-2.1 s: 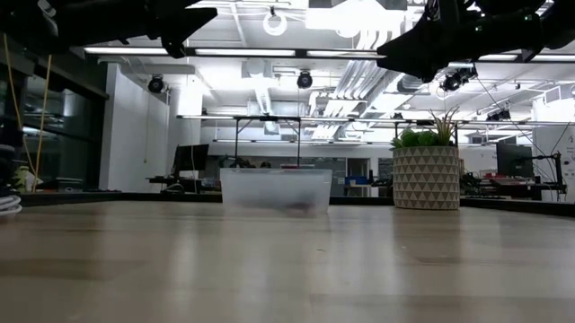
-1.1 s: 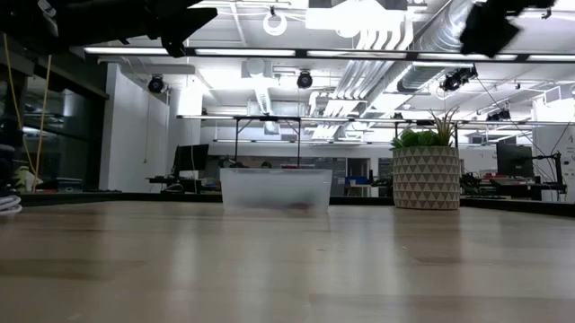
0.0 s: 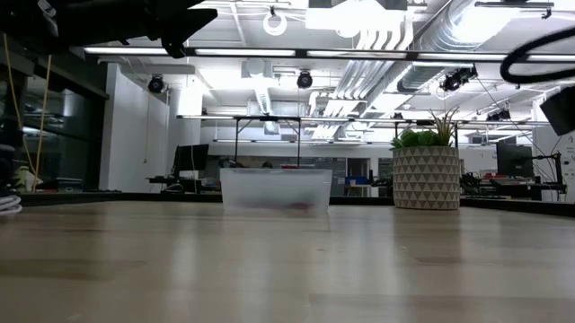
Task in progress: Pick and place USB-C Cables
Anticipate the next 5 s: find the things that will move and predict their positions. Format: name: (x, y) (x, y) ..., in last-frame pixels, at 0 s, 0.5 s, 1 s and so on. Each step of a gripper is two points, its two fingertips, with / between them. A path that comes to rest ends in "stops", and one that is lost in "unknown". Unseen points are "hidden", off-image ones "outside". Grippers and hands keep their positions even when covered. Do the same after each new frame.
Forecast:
black braided cable bundle: hidden hidden (547, 210) (392, 108) (284, 126) (275, 172) (275, 182) (274, 192) stops
robot's right gripper: outside outside outside (377, 101)/(377, 101) (288, 132)/(288, 132) (277, 174)/(277, 174) (281, 180)/(281, 179) (284, 185)/(285, 183) (306, 158)/(307, 155) (330, 93)/(332, 95) (376, 78)/(377, 86)

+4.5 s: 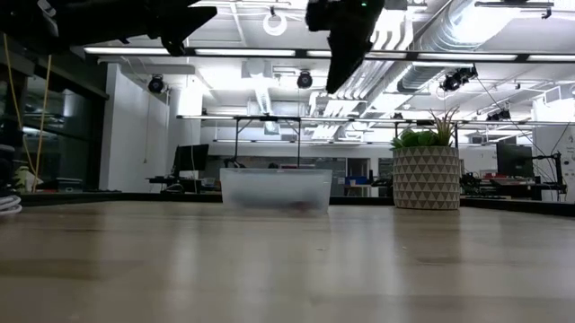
white cable bundle with red strap: (7, 205) (7, 205) (7, 205) (7, 205) (7, 205) (7, 205) (7, 205) (8, 206) (10, 207) (47, 181) (194, 86)
robot's left gripper: (213, 9)/outside (213, 10)/outside (213, 9)/outside (214, 12)/outside (217, 10)/outside (177, 27)/(147, 18) (68, 86)/(1, 88) outside (11, 231)/outside (63, 201)/(58, 201) (221, 57)/(221, 57)
robot's right gripper: (330, 91)/(331, 93) (377, 72)/(377, 81) (392, 31)/(388, 43) (392, 31)/(388, 43) (391, 32)/(388, 45) (391, 33)/(388, 45) (390, 39)/(387, 52) (390, 41)/(387, 55) (390, 44)/(386, 57) (390, 45)/(386, 58) (390, 49)/(386, 62)

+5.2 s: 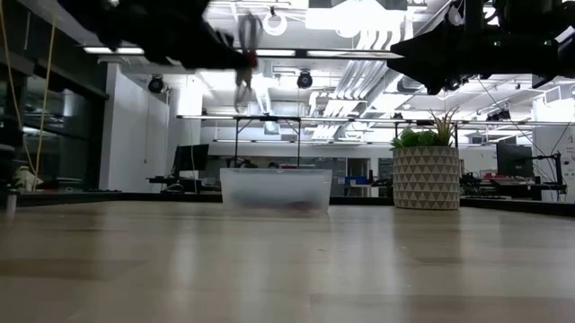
white cable bundle with red strap: (246, 61) (295, 115) (274, 144) (265, 168) (271, 193) (272, 199) stops
robot's left gripper: (251, 65)/(251, 65) (295, 119)/(295, 119) (274, 143)/(274, 143) (269, 171)/(269, 171) (270, 171)/(268, 174) (265, 120)/(263, 123) (244, 21)/(241, 12) (208, 22)/(205, 15) (187, 22)/(187, 22) (155, 27)/(155, 27) (143, 40)/(143, 40)
robot's right gripper: (389, 49)/(386, 62) (389, 49)/(386, 62) (389, 53)/(386, 66) (389, 53)/(386, 66) (389, 53)/(386, 66) (389, 53)/(386, 66) (389, 53)/(386, 66) (389, 51)/(386, 64) (389, 51)/(386, 64) (389, 50)/(386, 64) (399, 32)/(394, 48)

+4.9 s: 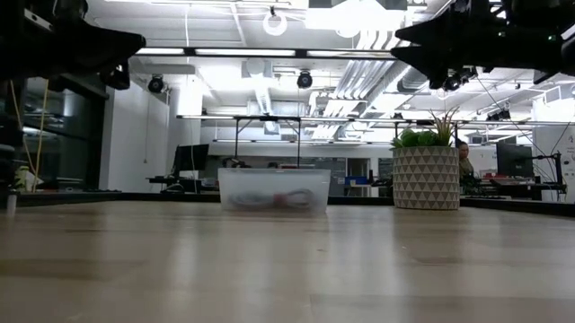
robot's right gripper: (393, 36)/(389, 51) (445, 47)/(444, 48) (445, 64)/(445, 64) (455, 68)/(455, 68) (453, 81)/(453, 81) stops

